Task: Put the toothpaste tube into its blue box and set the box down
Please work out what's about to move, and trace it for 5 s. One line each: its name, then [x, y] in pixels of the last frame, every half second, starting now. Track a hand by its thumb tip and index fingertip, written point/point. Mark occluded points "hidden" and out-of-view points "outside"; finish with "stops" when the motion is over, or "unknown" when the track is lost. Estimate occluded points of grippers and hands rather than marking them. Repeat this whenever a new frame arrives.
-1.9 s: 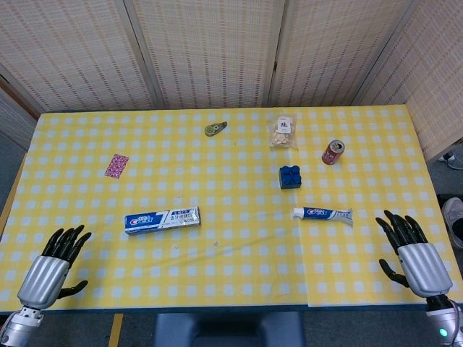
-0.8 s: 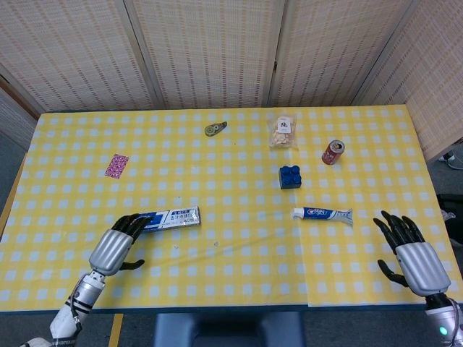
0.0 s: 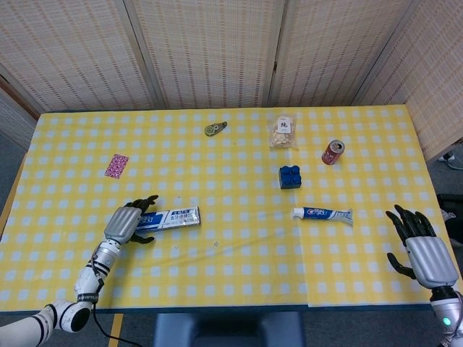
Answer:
blue and white toothpaste box: [162, 220] [163, 218] [163, 215] [158, 220] [147, 230] [135, 226] [132, 224] [129, 223] [130, 222] [132, 224] [140, 228]
toothpaste tube with white cap: [323, 215] [323, 215] [323, 215] [323, 215] [323, 215] [323, 215] [321, 216] [319, 213] [312, 210] [297, 210] [279, 205]
left robot hand: [153, 239]/[158, 196] [159, 229]/[162, 206] [160, 226]/[159, 206] [153, 233]/[152, 211] [141, 243]/[139, 220] [130, 240]/[128, 216] [127, 238]/[124, 215] [125, 236]/[122, 213] [125, 236]/[122, 213] [127, 238]/[124, 215] [135, 243]/[131, 219]
right robot hand: [389, 254]/[386, 212] [391, 252]/[389, 210] [395, 251]/[396, 209] [391, 251]/[388, 210] [379, 233]/[371, 202] [354, 226]/[348, 204] [346, 225]/[341, 208] [340, 220]/[337, 208] [332, 213]/[331, 202] [319, 210]/[318, 198] [306, 205]/[305, 192]

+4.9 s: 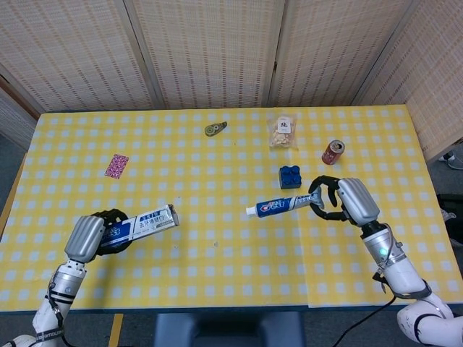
blue and white toothpaste box: [136, 227] [156, 233] [165, 233] [171, 231] [174, 232] [178, 235] stops
toothpaste tube with white cap: [284, 205] [259, 206] [250, 209] [243, 212] [235, 215] [222, 222] [209, 230] [200, 234] [191, 233] stops
left robot hand: [131, 241]/[127, 218] [149, 247]/[148, 223] [159, 248]/[157, 223] [164, 247]/[163, 222] [167, 248]/[166, 223] [171, 250]/[170, 225] [175, 252]/[174, 227] stops
right robot hand: [311, 205]/[310, 192] [287, 205]/[286, 192] [278, 208]/[277, 195] [272, 210]/[270, 198] [264, 213]/[262, 201] [251, 220]/[248, 208] [237, 229]/[234, 217] [231, 235]/[227, 218] [240, 231]/[232, 192] [267, 250]/[256, 206] [262, 262]/[249, 218]

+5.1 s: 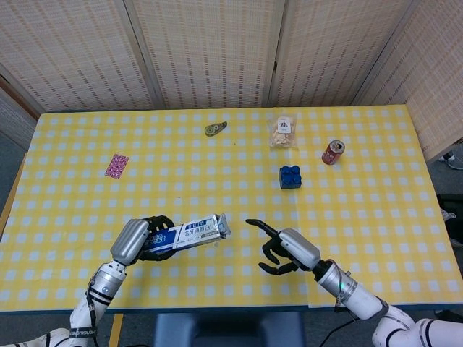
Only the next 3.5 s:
left robot hand: [176, 250]/[174, 226] [178, 252]/[177, 226] [180, 252]/[178, 226] [179, 252]/[178, 227] [173, 252]/[172, 228] [167, 250]/[166, 228] [168, 248]/[171, 225] [148, 249]/[152, 210]
right robot hand: [259, 264]/[246, 220] [250, 266]/[237, 223] [240, 271]/[228, 227] [239, 271]/[229, 227] [267, 262]/[254, 219] [311, 250]/[297, 210] [340, 247]/[331, 207] [355, 245]/[348, 204]

